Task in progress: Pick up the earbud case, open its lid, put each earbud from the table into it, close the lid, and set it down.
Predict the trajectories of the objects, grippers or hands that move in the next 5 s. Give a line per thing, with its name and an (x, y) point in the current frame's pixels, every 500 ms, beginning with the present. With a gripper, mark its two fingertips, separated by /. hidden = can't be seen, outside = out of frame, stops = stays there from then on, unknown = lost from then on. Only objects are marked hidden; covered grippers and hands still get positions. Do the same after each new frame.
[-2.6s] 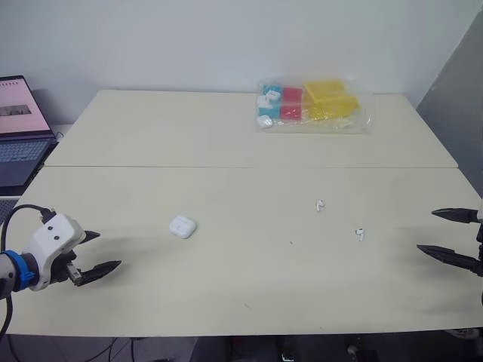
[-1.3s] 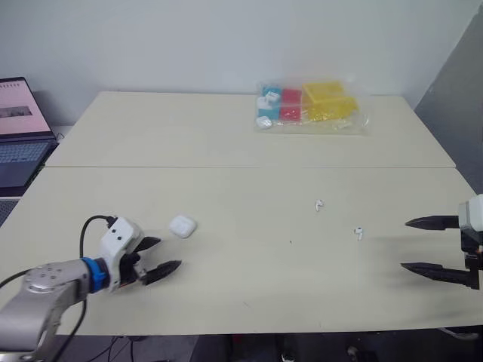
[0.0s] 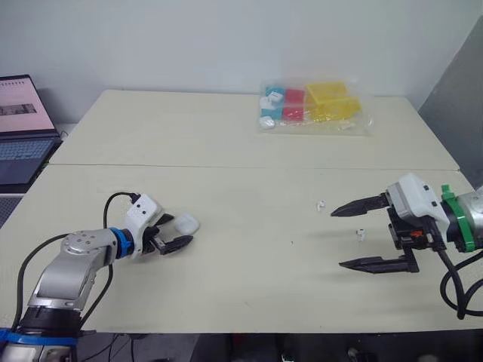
white earbud case: (186, 225) (186, 225) (187, 224) (228, 228) (266, 227) (278, 226) (282, 227) (284, 227) (285, 227) (303, 220) (306, 223)
left gripper: (174, 217)/(193, 237) (179, 216)/(197, 236) (180, 215)/(197, 234) (224, 216)/(235, 240) (265, 212)/(271, 242) (279, 210)/(282, 242) (284, 210)/(286, 244) (286, 209)/(288, 245) (288, 208)/(290, 245) (262, 213)/(268, 248) (290, 203)/(299, 239)
right gripper: (331, 215)/(339, 264) (326, 214)/(335, 263) (319, 208)/(326, 258) (325, 204)/(323, 246) (312, 214)/(302, 238) (292, 222)/(281, 236) (287, 224)/(279, 235) (288, 226)/(280, 237) (289, 228)/(281, 238) (307, 217)/(301, 232) (310, 214)/(309, 231)

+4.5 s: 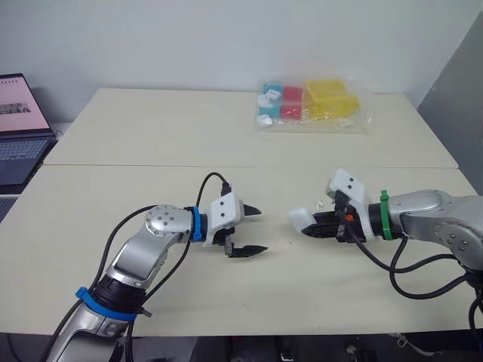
white earbud case: (303, 220) (306, 223) (302, 226) (300, 227) (298, 225) (289, 217) (283, 208) (286, 212) (284, 217) (288, 224) (281, 217)
left gripper: (262, 213)/(268, 248) (290, 203)/(299, 239) (294, 210)/(300, 239) (296, 216)/(301, 237) (293, 218)/(300, 234) (284, 212)/(292, 225) (278, 205)/(288, 216) (281, 209)/(291, 221) (278, 215)/(286, 228) (282, 224)/(290, 238) (276, 218)/(285, 230)
right gripper: (307, 217)/(301, 232) (310, 214)/(309, 231) (305, 217)/(304, 233) (303, 218)/(302, 235) (310, 214)/(310, 236) (324, 193)/(328, 235) (295, 179)/(292, 224) (292, 176)/(290, 218) (289, 177)/(287, 219) (308, 172)/(301, 211) (366, 188)/(342, 211)

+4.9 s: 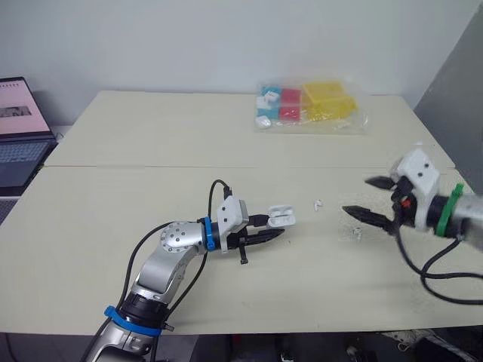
white earbud case: (281, 217) (281, 217) (281, 217) (279, 219) (275, 223) (273, 228) (272, 230) stops
white earbud: (360, 234) (360, 234) (359, 234) (355, 233) (346, 232) (365, 247) (373, 253) (373, 253) (373, 253) (372, 251) (371, 249)
left gripper: (276, 218)/(285, 230) (276, 218)/(285, 230) (276, 218)/(284, 231) (274, 220)/(282, 232) (271, 224)/(279, 236) (268, 228)/(276, 240) (267, 231)/(275, 243) (268, 229)/(277, 240) stops
right gripper: (365, 181)/(342, 207) (374, 216)/(343, 224) (369, 227)/(347, 232) (357, 229)/(347, 234) (345, 228)/(338, 236) (360, 243)/(360, 252) (361, 241)/(368, 266) (367, 230)/(368, 259) (366, 235)/(365, 258) (366, 238)/(365, 257) (366, 240)/(366, 254)

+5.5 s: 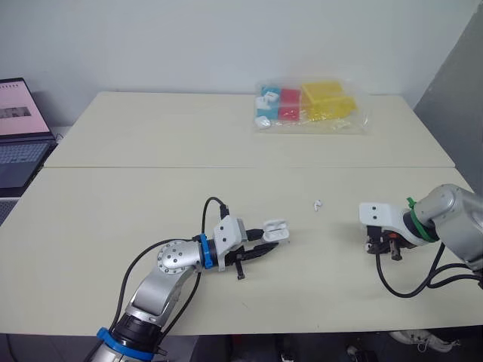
white earbud case: (275, 232) (281, 209) (288, 186) (289, 186) (290, 186) (287, 186) (271, 193) (268, 195) (269, 195) (268, 197) (267, 199)
white earbud: (370, 247) (332, 210) (294, 173) (296, 178) (299, 183) (294, 186) (278, 193) (276, 195) (276, 196) (275, 197) (275, 200)
white earbud: (319, 205) (319, 205) (319, 205) (319, 205) (319, 205) (319, 205) (319, 205) hidden (319, 205) (319, 208) (330, 222)
left gripper: (270, 232)/(279, 243) (276, 210)/(287, 220) (282, 189)/(295, 198) (283, 189)/(296, 198) (285, 190)/(297, 198) (281, 190)/(293, 199) (266, 196)/(277, 204) (263, 198)/(274, 206) (263, 198)/(274, 207) (262, 200)/(273, 208) (262, 202)/(273, 211)
right gripper: (367, 243)/(368, 252) (330, 204)/(327, 214) (294, 165)/(287, 176) (297, 170)/(290, 180) (300, 175)/(293, 185) (314, 180)/(298, 205) (344, 187)/(326, 206) (338, 193)/(315, 199) (331, 199)/(308, 204) (322, 205)/(313, 209) (329, 219)/(324, 226)

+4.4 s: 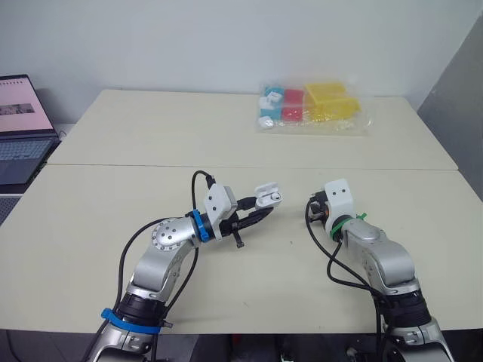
white earbud case: (268, 196) (267, 198) (266, 204) (266, 205) (266, 206) (272, 208) (273, 208) (275, 202) (277, 194) (280, 186) (280, 185)
white earbud: (275, 197) (275, 199) (274, 204) (274, 206) (274, 207) (279, 210) (281, 210) hidden hidden hidden hidden
white earbud: (318, 206) (321, 216) (363, 250) (366, 251) (368, 253) (368, 253) (367, 253) (343, 230) (312, 202) (282, 173) (274, 175)
left gripper: (263, 199)/(273, 207) (262, 201)/(273, 210) (261, 206)/(272, 215) (261, 207)/(271, 217) (261, 209)/(272, 218) (267, 212)/(278, 220) (267, 212)/(279, 221) (270, 205)/(281, 214) (273, 197)/(285, 206) (276, 189)/(288, 197) (276, 188)/(288, 196)
right gripper: (321, 203)/(312, 207) (322, 212)/(316, 218) (355, 246)/(357, 256) (360, 236)/(364, 254) (368, 228)/(372, 253) (367, 237)/(366, 259) (365, 243)/(362, 258) (341, 221)/(337, 234) (311, 193)/(305, 206) (281, 165)/(274, 177) (273, 167)/(266, 177)

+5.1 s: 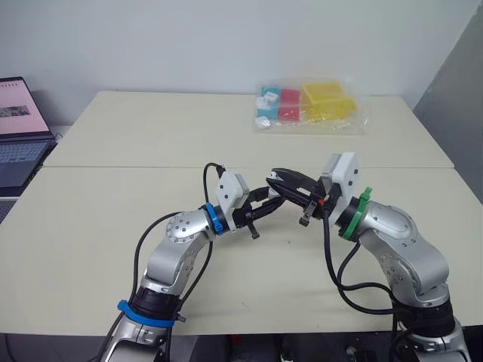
white earbud case: (280, 186) (279, 186) (278, 186) (279, 185) (282, 189) (286, 195) (289, 205) (283, 201) (278, 216) (270, 217) (266, 218)
white earbud: hidden hidden hidden (287, 185) (289, 189) (294, 196) hidden hidden hidden hidden hidden
white earbud: (273, 176) (275, 184) (274, 186) (275, 189) (278, 192) (281, 199) hidden hidden hidden hidden hidden
left gripper: (275, 189)/(288, 196) (275, 189)/(287, 198) (274, 190)/(286, 198) (274, 188)/(286, 197) (276, 192)/(288, 201) (280, 198)/(291, 208) (284, 202)/(294, 214) (278, 198)/(288, 208) (281, 218)/(285, 223) (262, 220)/(268, 229) (206, 225)/(218, 253)
right gripper: (272, 169)/(266, 179) (274, 177)/(267, 186) (274, 179)/(267, 188) (287, 174)/(269, 199) (296, 169)/(283, 189) (291, 173)/(291, 176) (289, 188)/(289, 191) (289, 197)/(289, 200) (304, 218)/(304, 221) (307, 214)/(307, 220) (317, 207)/(313, 223)

